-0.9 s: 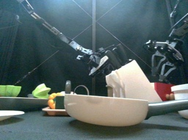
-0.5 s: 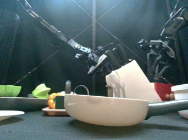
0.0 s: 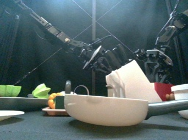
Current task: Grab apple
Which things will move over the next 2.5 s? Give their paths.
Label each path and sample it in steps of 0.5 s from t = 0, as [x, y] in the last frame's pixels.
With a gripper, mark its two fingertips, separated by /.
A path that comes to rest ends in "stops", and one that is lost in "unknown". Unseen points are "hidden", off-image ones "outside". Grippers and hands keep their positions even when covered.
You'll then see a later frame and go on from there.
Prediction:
wooden drawer with red front: [154, 94] [159, 94] stops
robot's left gripper: [105, 71]/[109, 67] [103, 73]/[108, 70] [103, 73]/[108, 70] stops
robot's right gripper: [149, 79]/[157, 84] [149, 87]/[157, 91] [151, 89]/[159, 92] [151, 92]/[159, 95] [152, 96]/[159, 97] [152, 101]/[159, 101]

